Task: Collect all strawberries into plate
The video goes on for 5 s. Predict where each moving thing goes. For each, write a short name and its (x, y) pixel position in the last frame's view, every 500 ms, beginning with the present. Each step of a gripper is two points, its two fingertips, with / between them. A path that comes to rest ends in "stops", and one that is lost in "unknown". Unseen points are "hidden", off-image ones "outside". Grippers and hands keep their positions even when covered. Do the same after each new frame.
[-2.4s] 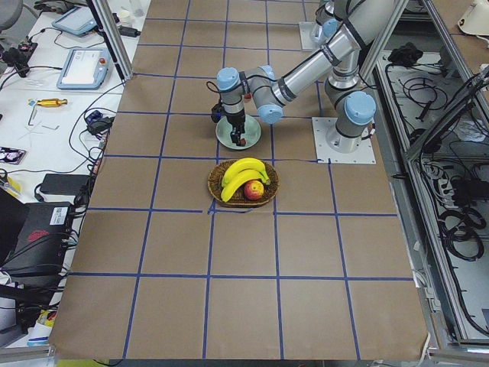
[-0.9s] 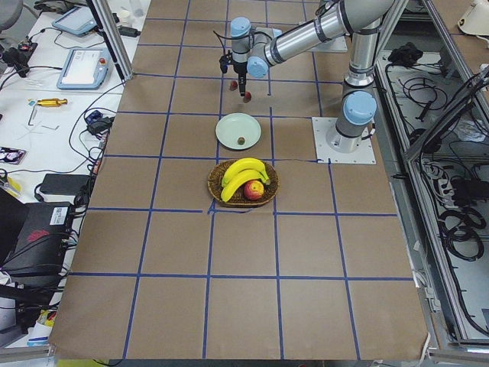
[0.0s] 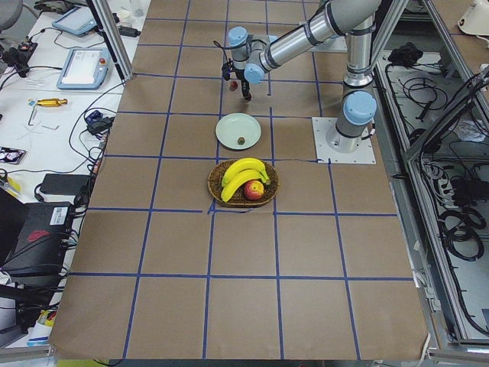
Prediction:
red strawberry: (248, 96) (246, 96) (243, 94) (240, 105) (244, 122) (244, 129) stops
robot's left gripper: (248, 100)/(247, 91) (249, 100)/(249, 95) (245, 98)/(245, 93) (242, 110)/(242, 105) (245, 127)/(246, 122) (246, 134)/(247, 129) (244, 136)/(245, 128) (234, 123)/(236, 111) (231, 100)/(231, 89) (227, 88)/(226, 77) (231, 88)/(231, 79)

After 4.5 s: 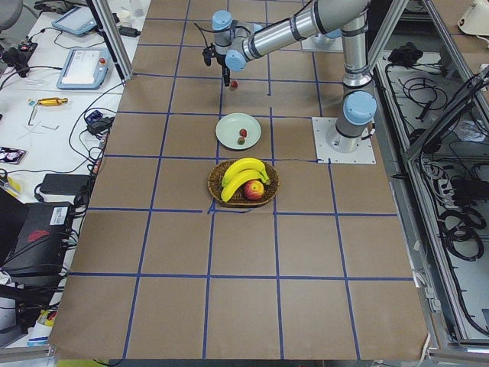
red strawberry: (234, 85) (234, 85) (234, 85) (234, 85) (234, 89) (234, 93) (239, 105) (244, 119) (246, 124) stops
robot's left gripper: (227, 87)/(226, 77) (232, 88)/(231, 79) (234, 89)/(234, 82) (234, 88)/(234, 84) (232, 87)/(232, 83) (236, 102)/(237, 98) (247, 122)/(248, 117) (247, 127)/(248, 123) (242, 126)/(244, 118) (228, 106)/(232, 93) (229, 72)/(233, 58)

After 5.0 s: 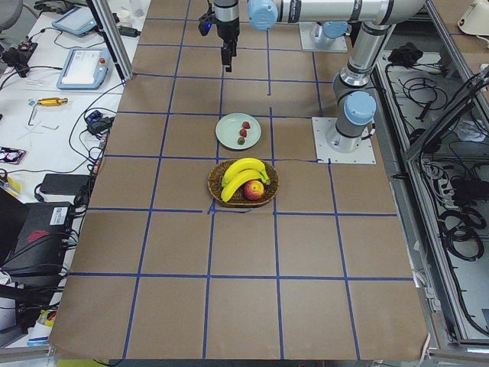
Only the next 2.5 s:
robot's left gripper: (229, 74)/(233, 59) (223, 63)/(226, 48) stops

